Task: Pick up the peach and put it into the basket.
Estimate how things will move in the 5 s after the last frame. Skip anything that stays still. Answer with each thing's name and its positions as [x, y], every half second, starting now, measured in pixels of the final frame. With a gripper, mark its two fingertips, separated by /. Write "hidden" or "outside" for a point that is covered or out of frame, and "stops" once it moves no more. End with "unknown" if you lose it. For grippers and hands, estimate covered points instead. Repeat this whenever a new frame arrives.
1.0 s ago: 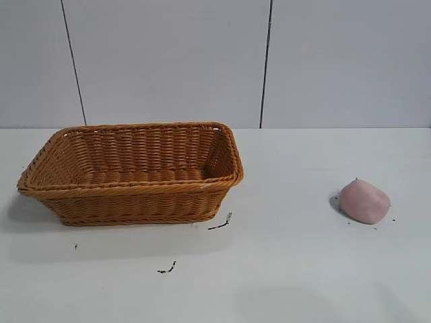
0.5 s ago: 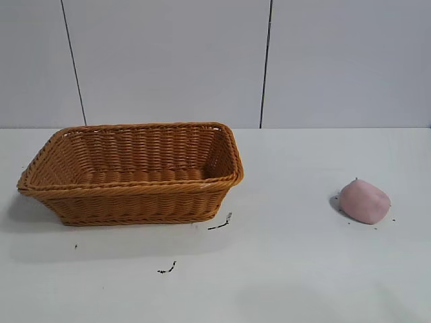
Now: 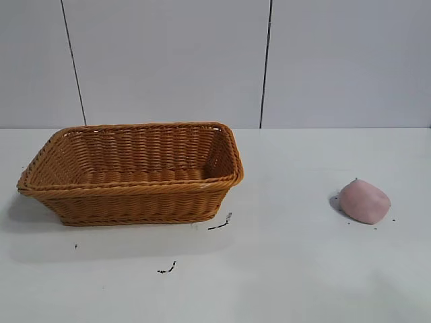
pink peach: [364, 201] [364, 201] [364, 201] [364, 201] [367, 181] [369, 146] [306, 63] [173, 86] [159, 145] [146, 176] [146, 176]
black robot gripper: outside outside [357, 141]/[426, 147] [347, 180]/[411, 184] [352, 184]/[395, 183] [367, 151]/[382, 145] [302, 69]/[318, 62] [171, 93]/[184, 84] [145, 154]/[177, 143] [151, 121]/[207, 111] [268, 111]/[323, 108]

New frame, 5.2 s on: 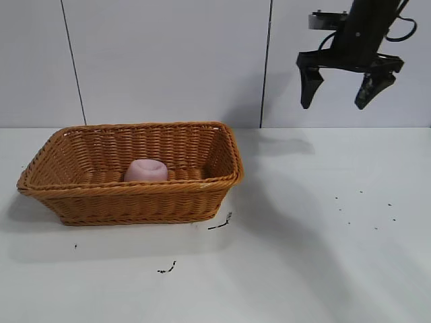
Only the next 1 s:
black robot gripper: [306, 108]/[360, 108] [347, 79]/[408, 82] outside

